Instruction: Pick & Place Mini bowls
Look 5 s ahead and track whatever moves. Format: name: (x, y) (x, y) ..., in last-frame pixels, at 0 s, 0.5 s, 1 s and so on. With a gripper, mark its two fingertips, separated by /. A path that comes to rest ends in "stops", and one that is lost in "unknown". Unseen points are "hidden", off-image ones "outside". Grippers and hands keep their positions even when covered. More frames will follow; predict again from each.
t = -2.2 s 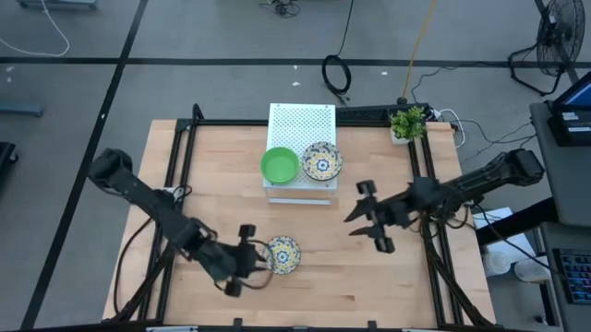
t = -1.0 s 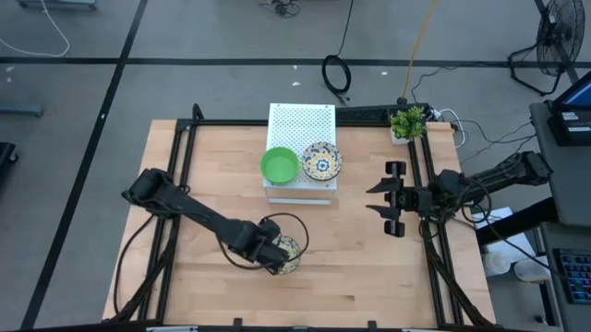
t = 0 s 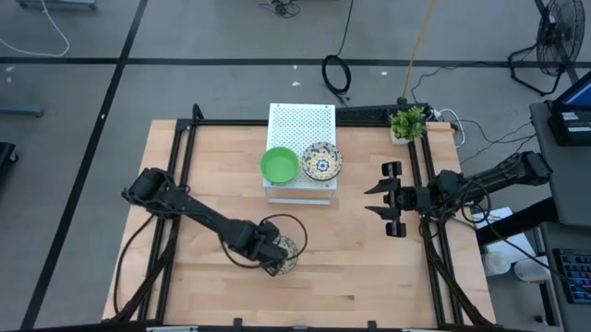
yellow bowl with patterned interior: (279, 255) (280, 261) (284, 253) (297, 231) (308, 200) (313, 177) (315, 163) (318, 159) (321, 167) (320, 171) (319, 175)
robot's left gripper: (259, 247)/(268, 257) (262, 251)/(264, 253) (268, 240)/(269, 240) (281, 226)/(281, 226) (295, 193)/(295, 193) (290, 167)/(290, 167) (296, 163)/(296, 163) (299, 164)/(299, 164) (311, 179)/(312, 179) (311, 179)/(315, 186) (295, 168)/(309, 186)
robot's right gripper: (368, 204)/(368, 192) (368, 204)/(368, 192) (367, 204)/(367, 192) (367, 204)/(367, 192) (358, 188)/(359, 177) (336, 179)/(344, 165) (326, 174)/(336, 158) (330, 166)/(333, 160) (333, 161)/(334, 160) (331, 164)/(331, 164) (330, 165)/(330, 165)

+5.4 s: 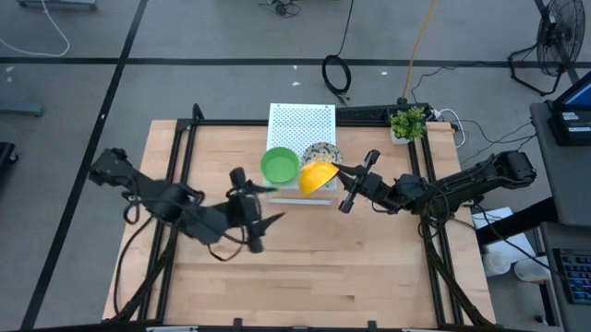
yellow bowl with patterned interior: (318, 177) (318, 177) (318, 177) (318, 177) (318, 175) (319, 173) (318, 163) (300, 137) (295, 110) (306, 115) (317, 135)
robot's left gripper: (281, 181)/(289, 203) (263, 187)/(266, 210) (237, 180)/(238, 199) (230, 190)/(227, 206) stops
robot's right gripper: (331, 164)/(331, 164) (331, 164)/(331, 164) (331, 164)/(331, 164) (331, 164)/(331, 164) (331, 164)/(331, 164) (332, 163)/(332, 163) (334, 149)/(334, 149) (316, 127)/(316, 127) (315, 84)/(315, 84) (326, 94)/(326, 94) (325, 125)/(325, 125)

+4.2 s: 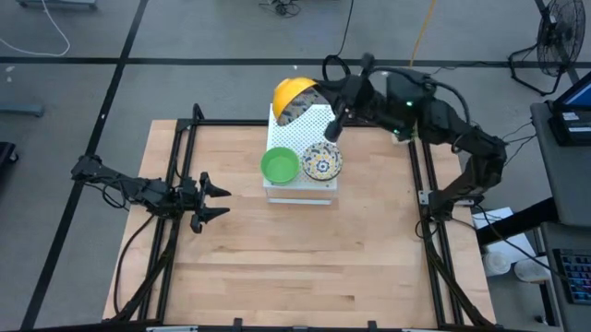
yellow bowl with patterned interior: (295, 101) (312, 124) (318, 140) (324, 144) (321, 150) (320, 153) (321, 156) stops
robot's right gripper: (316, 82)/(316, 82) (330, 106)/(330, 106) (328, 131)/(328, 131) (338, 136)/(338, 136) (333, 139)/(333, 139) (334, 144)/(334, 144) (336, 147)/(336, 147) (335, 150)/(335, 150) (332, 151)/(333, 150) (324, 148)/(329, 144) (318, 143)/(324, 140)

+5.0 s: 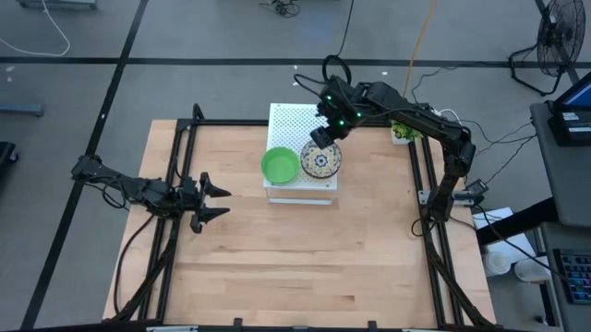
robot's right gripper: (318, 143)/(324, 140) (311, 133)/(316, 128) (292, 147)/(294, 141) (319, 151)/(319, 150) (320, 156)/(320, 156) (320, 154)/(320, 154) (321, 165)/(321, 165) (321, 164)/(321, 164) (332, 163)/(332, 163) (346, 182)/(346, 182) (369, 185)/(369, 185)

